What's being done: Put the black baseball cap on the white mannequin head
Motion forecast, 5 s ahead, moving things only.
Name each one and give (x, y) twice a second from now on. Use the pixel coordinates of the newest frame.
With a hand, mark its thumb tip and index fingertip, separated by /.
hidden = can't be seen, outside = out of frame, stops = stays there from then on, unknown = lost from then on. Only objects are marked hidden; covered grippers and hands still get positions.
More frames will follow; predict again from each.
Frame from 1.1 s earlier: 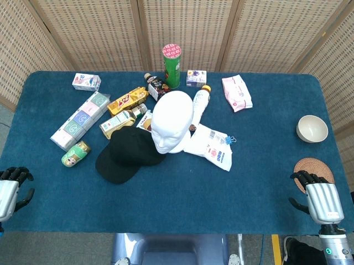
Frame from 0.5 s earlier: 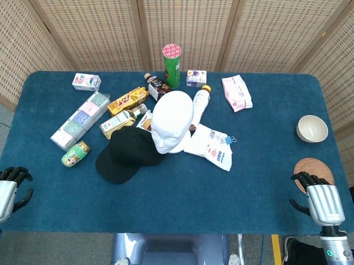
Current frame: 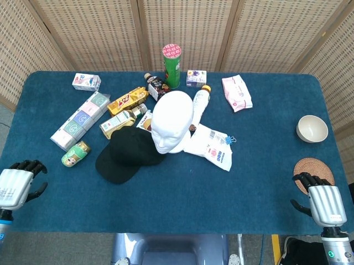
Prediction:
black baseball cap: (129, 153) (129, 153) (129, 153) (129, 153) (136, 149) (138, 145) (139, 141) (126, 139) (120, 120) (140, 89) (166, 79)
left robot hand: (46, 183)/(46, 172) (76, 178)/(77, 163) (98, 181)/(101, 165) (103, 179)/(107, 163) (113, 174)/(115, 158) (117, 168)/(120, 149) (117, 163)/(123, 140) (105, 156)/(105, 145) (100, 144)/(102, 131) (120, 115)/(122, 103) (148, 106)/(152, 96)
right robot hand: (291, 200)/(293, 179) (294, 202)/(295, 181) (298, 205)/(300, 183) (302, 205)/(305, 183) (308, 206)/(312, 184) (310, 205)/(314, 184) (310, 204)/(316, 183) (307, 203)/(312, 182) (308, 203)/(313, 182) stops

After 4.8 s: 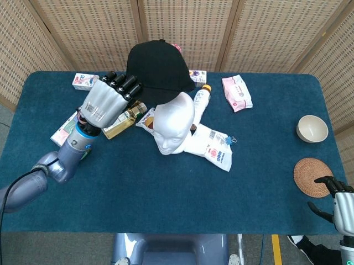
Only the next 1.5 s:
black baseball cap: (158, 71) (179, 92) (175, 107) (174, 114)
left robot hand: (137, 98)/(141, 87) (164, 118)/(168, 109) (159, 132)/(162, 125) (158, 138)/(163, 130)

